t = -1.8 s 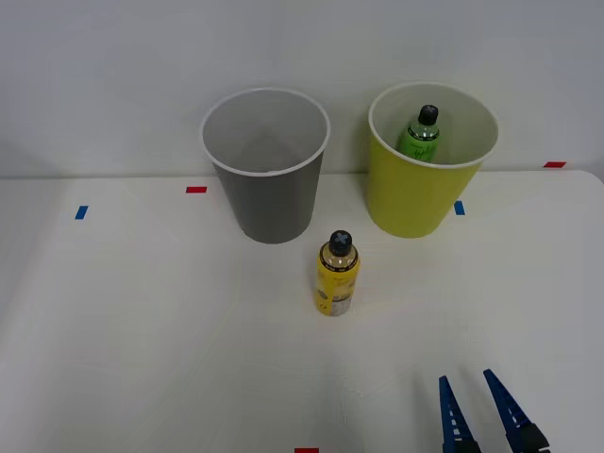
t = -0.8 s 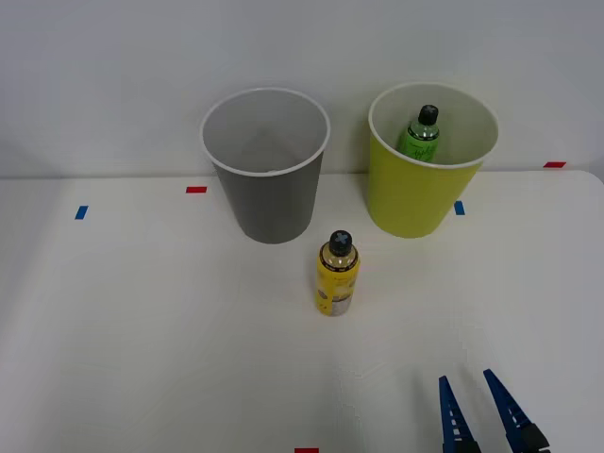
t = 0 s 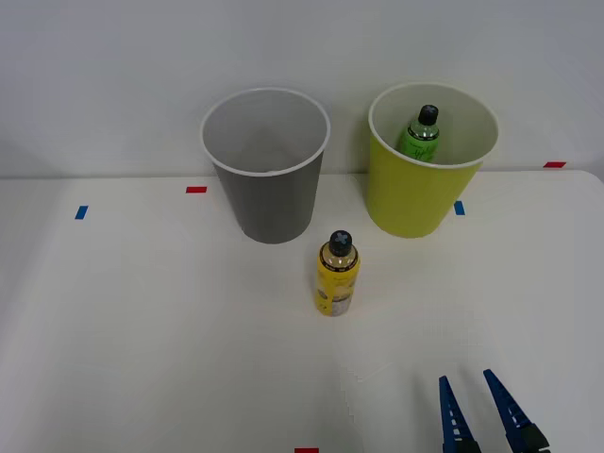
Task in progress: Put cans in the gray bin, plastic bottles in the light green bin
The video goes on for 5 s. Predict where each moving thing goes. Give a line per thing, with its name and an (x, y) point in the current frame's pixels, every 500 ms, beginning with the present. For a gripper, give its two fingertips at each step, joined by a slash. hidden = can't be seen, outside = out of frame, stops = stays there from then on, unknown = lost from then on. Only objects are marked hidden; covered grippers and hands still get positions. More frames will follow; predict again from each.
robot's right gripper: (446, 381)/(485, 375) (433, 391)/(469, 381) (412, 374)/(464, 351) (376, 349)/(435, 320) (362, 334)/(421, 306) (336, 311)/(391, 283) (305, 291)/(359, 263) (295, 279)/(348, 251) (293, 266)/(347, 240) (299, 268)/(348, 242) (321, 258)/(331, 252)

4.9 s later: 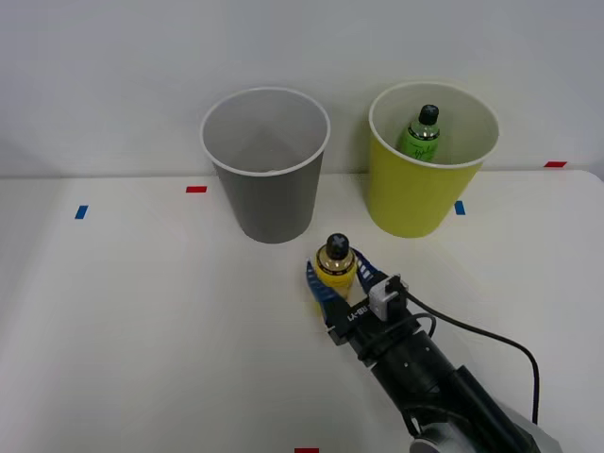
yellow-labeled plastic bottle: (334, 277) (338, 277) (340, 272) (359, 236) (401, 153) (457, 84) (492, 67) (497, 73) (477, 75) (453, 90) (433, 122)
robot's right gripper: (316, 261)/(334, 251) (323, 254)/(331, 249) (327, 252)/(336, 247) (342, 215)/(353, 212) (388, 124)/(399, 124) (466, 29)/(475, 32) (507, 21)/(516, 23) (502, 35)/(511, 37) (480, 40)/(489, 41) (458, 46)/(467, 46) (448, 46)/(467, 47)

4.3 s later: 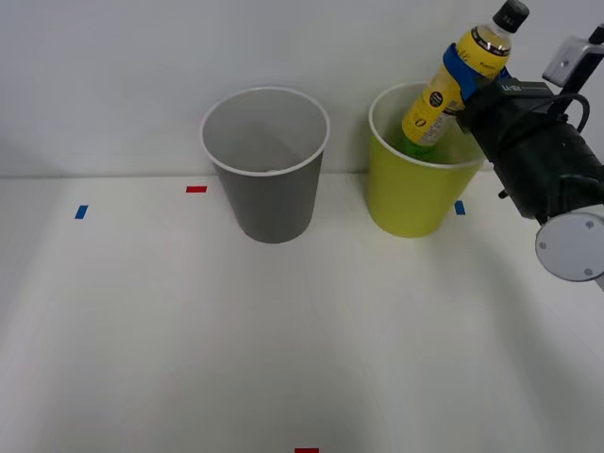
yellow-labeled plastic bottle: (460, 79) (440, 111) (420, 143) (406, 167) (403, 176) stops
robot's right gripper: (460, 46)/(468, 46) (456, 46)/(465, 46) (440, 30)/(480, 36) (447, 22)/(487, 29) (501, 58)/(541, 67) (514, 157)/(562, 163) (491, 224)/(541, 227) (471, 257)/(527, 256) (474, 307)/(534, 301) (470, 346)/(529, 342) (475, 379)/(524, 372)

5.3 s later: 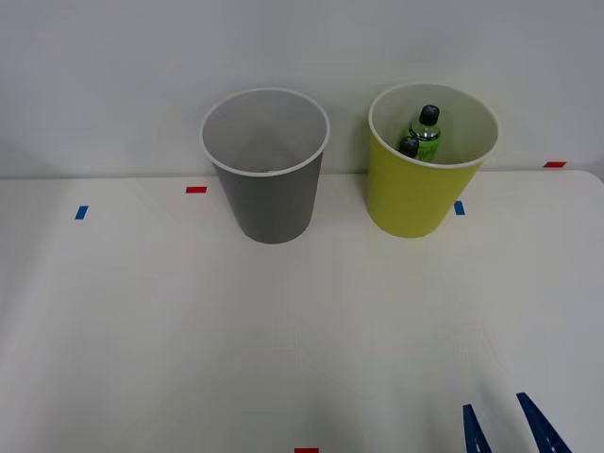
robot's right gripper: (472, 411)/(520, 400) (488, 421)/(540, 411) (481, 423)/(535, 409) (462, 404)/(517, 395) (440, 392)/(489, 383) stops

